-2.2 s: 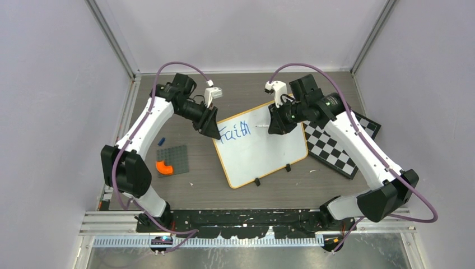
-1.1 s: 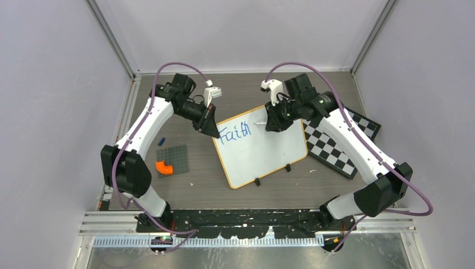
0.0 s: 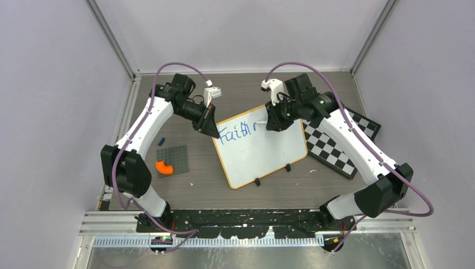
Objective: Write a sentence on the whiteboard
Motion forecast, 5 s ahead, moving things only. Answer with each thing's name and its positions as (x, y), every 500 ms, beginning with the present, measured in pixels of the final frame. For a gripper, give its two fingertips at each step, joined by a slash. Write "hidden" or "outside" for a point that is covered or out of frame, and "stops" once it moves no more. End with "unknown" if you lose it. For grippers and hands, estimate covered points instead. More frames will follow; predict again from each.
white marker pen: (265, 123) (267, 128) (267, 125) (269, 124) (270, 121) (269, 121) (269, 124) (271, 128) (273, 122) (274, 123) (275, 126)
robot's right gripper: (268, 127)/(270, 126) (270, 133)/(272, 132) (270, 131)/(272, 129) (271, 130)/(273, 128) (274, 127)/(276, 126) (272, 126)/(273, 125) (271, 130)/(273, 129) (274, 133)/(276, 131) (276, 126)/(277, 125) (277, 129)/(278, 128) (279, 131)/(280, 130)

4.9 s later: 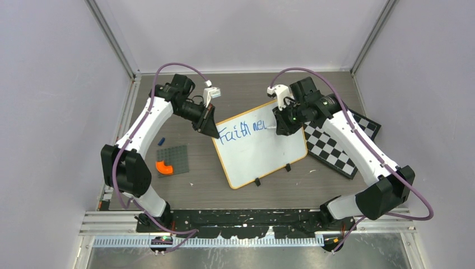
white marker pen: (275, 127) (276, 120) (277, 121) (278, 121) (281, 118) (279, 118) (280, 118) (283, 119) (284, 120) stops
robot's right gripper: (279, 132)/(280, 131) (278, 123)/(280, 122) (280, 128)/(282, 127) (282, 127)/(284, 126) (284, 122)/(286, 121) (281, 123)/(283, 122) (281, 130)/(283, 129) (286, 127)/(288, 126) (287, 123)/(289, 121) (288, 124)/(290, 122) (289, 129)/(291, 128)

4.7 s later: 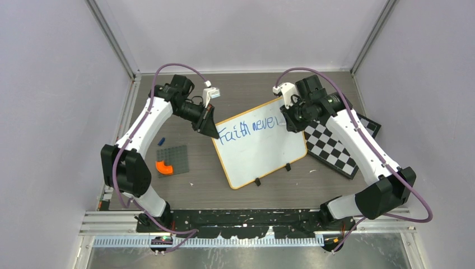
white marker pen: (286, 124) (286, 119) (289, 116) (285, 117) (270, 138) (257, 154) (249, 150) (243, 156) (243, 151) (241, 151) (242, 155)
robot's left gripper: (219, 136)/(220, 137) (219, 136)/(220, 137) (219, 136)/(220, 137) (220, 136)/(221, 138) (211, 130)/(218, 136) (214, 136)/(220, 139) (219, 137)/(222, 138) stops
robot's right gripper: (289, 129)/(291, 127) (289, 124)/(291, 123) (291, 121)/(293, 120) (287, 122)/(289, 121) (275, 138)/(276, 136) (260, 159)/(261, 157) (251, 155)/(253, 153) (246, 160)/(248, 158) stops

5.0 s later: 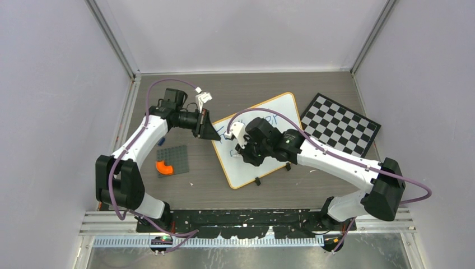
white marker pen: (242, 155) (243, 163) (241, 161) (243, 158) (247, 154) (248, 152) (246, 153) (246, 155) (248, 155) (250, 153) (252, 156)
robot's right gripper: (246, 159)/(247, 157) (247, 168)/(248, 166) (243, 166)/(244, 163) (248, 161)/(249, 158) (250, 158)/(252, 156) (252, 157)/(253, 155) (250, 157)/(252, 155) (251, 162)/(252, 160) (252, 161)/(254, 159) (253, 156)/(254, 154) (256, 161)/(257, 159)

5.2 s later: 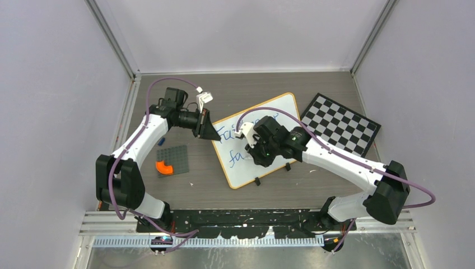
white marker pen: (253, 158) (254, 154) (253, 152) (255, 151) (256, 154) (256, 151) (253, 147) (257, 144) (259, 149) (261, 155) (263, 152)
robot's right gripper: (257, 162)/(258, 160) (257, 158)/(258, 156) (256, 156)/(257, 154) (258, 154)/(260, 151) (260, 158)/(261, 156) (258, 152)/(260, 150) (255, 152)/(256, 150) (259, 148)/(261, 146) (262, 150)/(263, 148) (266, 160)/(267, 158) (267, 154)/(269, 152)

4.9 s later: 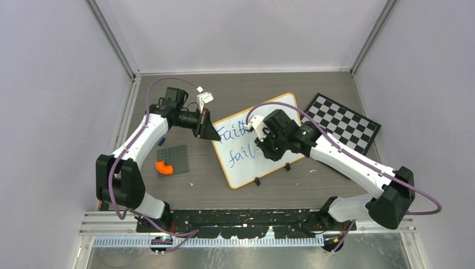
robot's left gripper: (221, 138)/(221, 138) (221, 138)/(221, 138) (221, 138)/(221, 138) (221, 138)/(221, 138) (221, 138)/(221, 138) (221, 138)/(221, 138) (221, 138)/(221, 138) (221, 138)/(221, 138) (219, 136)/(223, 140) (180, 104)/(189, 110) (152, 131)/(160, 134)

